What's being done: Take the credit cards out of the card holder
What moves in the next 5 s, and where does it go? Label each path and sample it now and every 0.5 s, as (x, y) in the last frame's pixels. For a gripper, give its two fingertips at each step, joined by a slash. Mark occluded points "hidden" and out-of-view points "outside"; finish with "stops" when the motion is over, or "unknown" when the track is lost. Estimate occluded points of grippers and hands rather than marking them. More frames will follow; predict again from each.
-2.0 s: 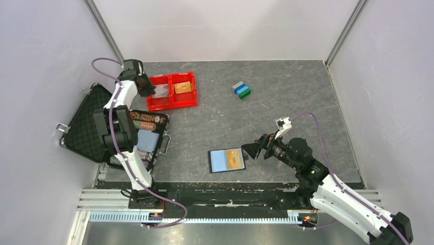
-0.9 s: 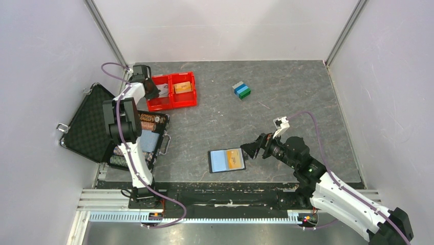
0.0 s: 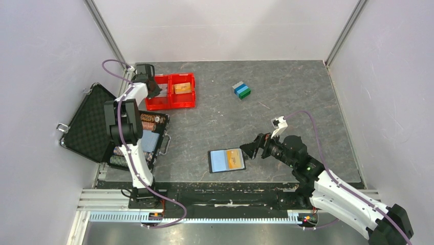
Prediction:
robot's left gripper: (158, 94)/(158, 94) (153, 81)/(156, 78) (200, 130)/(205, 129) (214, 154)/(218, 154) (220, 159)/(224, 158) (221, 160)/(225, 160) (222, 160)/(226, 160) (224, 158)/(228, 158) (227, 159)/(231, 159) stops
robot's right gripper: (241, 146)/(253, 141) (240, 146)/(252, 143) (240, 157)/(245, 156) (235, 160)/(239, 159) (235, 159)/(239, 158) (236, 159)/(240, 158) stops

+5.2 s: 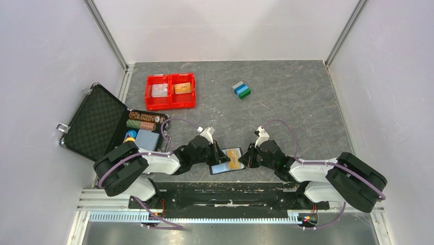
orange credit card: (233, 160) (228, 158) (222, 158) (221, 157) (223, 153) (224, 153) (227, 165) (228, 174) (228, 175) (228, 175) (226, 169)
robot's left gripper: (230, 159)/(230, 159) (226, 158)/(226, 158) (217, 155)/(217, 155) (217, 156)/(217, 156) (218, 152)/(218, 152) (219, 150)/(219, 150) (215, 145)/(223, 145) (221, 158)/(225, 161) (224, 162)/(227, 165) (227, 167)/(227, 167) (227, 165)/(227, 165)
robot's right gripper: (239, 160)/(239, 160) (240, 160)/(240, 160) (240, 161)/(241, 161) (230, 159)/(236, 158) (226, 159)/(232, 157) (227, 158)/(227, 158) (231, 172)/(231, 172) (234, 179)/(234, 179) stops

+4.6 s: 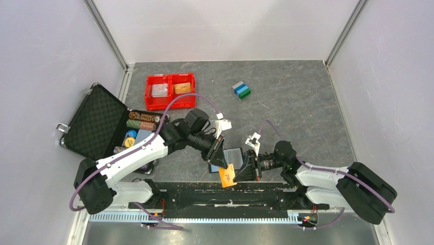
orange credit card: (228, 175) (225, 166) (189, 111) (177, 91) (177, 85) (180, 84) (183, 84) (185, 83) (185, 85) stops
robot's left gripper: (227, 166)/(227, 167) (224, 157)/(224, 157) (186, 105)/(186, 105) (168, 85)/(168, 85) (176, 81)/(176, 81) (181, 79)/(181, 79) (180, 79)/(181, 78) (179, 78)/(181, 76) (184, 80)/(186, 79) stops
robot's right gripper: (233, 180)/(233, 180) (233, 178)/(232, 172) (234, 169)/(237, 158) (234, 164)/(240, 153) (232, 159)/(239, 149) (232, 156)/(240, 146) (233, 154)/(241, 145) stops

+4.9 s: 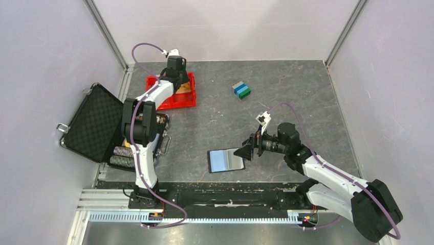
robot's left gripper: (184, 78)/(187, 77) (182, 83)/(185, 82) (180, 83)/(182, 83) (183, 76)/(187, 75) (197, 127)/(201, 126) (206, 150)/(209, 149) (209, 157)/(211, 156) (208, 160)/(210, 160) stops
robot's right gripper: (234, 152)/(242, 144) (234, 152)/(242, 144) (235, 152)/(242, 143) (237, 148)/(247, 144) (237, 160)/(244, 157) (234, 162)/(241, 160) (234, 161)/(241, 160) (233, 161)/(239, 160) (231, 161)/(237, 161) (230, 160)/(235, 160) (228, 159)/(230, 159)

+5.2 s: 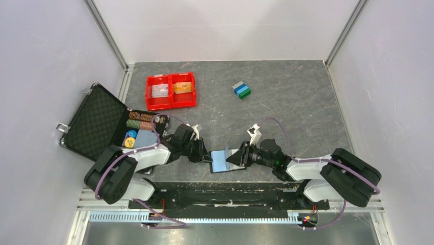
orange credit card: hidden (222, 160) (222, 160) (222, 160) (223, 160) (226, 160) (226, 160) (223, 160) (223, 160) (225, 159) (232, 157)
robot's right gripper: (226, 159)/(229, 159) (222, 162)/(224, 161) (223, 160)/(227, 159) (224, 161)/(228, 160) (225, 161)/(227, 160) (230, 159)/(230, 159) (230, 160)/(230, 160) (230, 162)/(231, 162) (228, 162)/(229, 162) (231, 162)/(231, 162) (237, 159)/(237, 159)

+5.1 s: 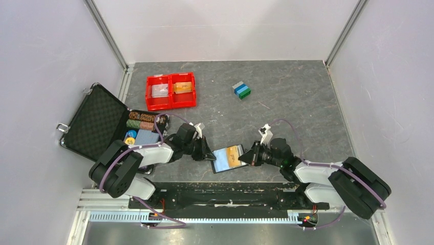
orange credit card: (233, 156) (236, 155) (232, 160) (231, 165) (230, 166) (228, 160) (213, 129) (179, 89) (179, 83) (181, 81) (183, 80)
robot's left gripper: (215, 158)/(215, 158) (212, 151)/(218, 150) (218, 144)/(224, 145) (220, 149)/(225, 151) (223, 154)/(227, 156) (226, 157)/(226, 157) (209, 119)/(209, 119) (174, 85)/(174, 85) (175, 79)/(175, 79) (179, 78)/(179, 78) (180, 77)/(180, 77)
robot's right gripper: (239, 158)/(239, 158) (243, 156)/(243, 156) (239, 161)/(239, 161) (238, 166)/(238, 166) (238, 165)/(238, 165) (238, 166)/(238, 165) (238, 162)/(242, 153) (236, 158)/(243, 151) (235, 156)/(242, 149) stops

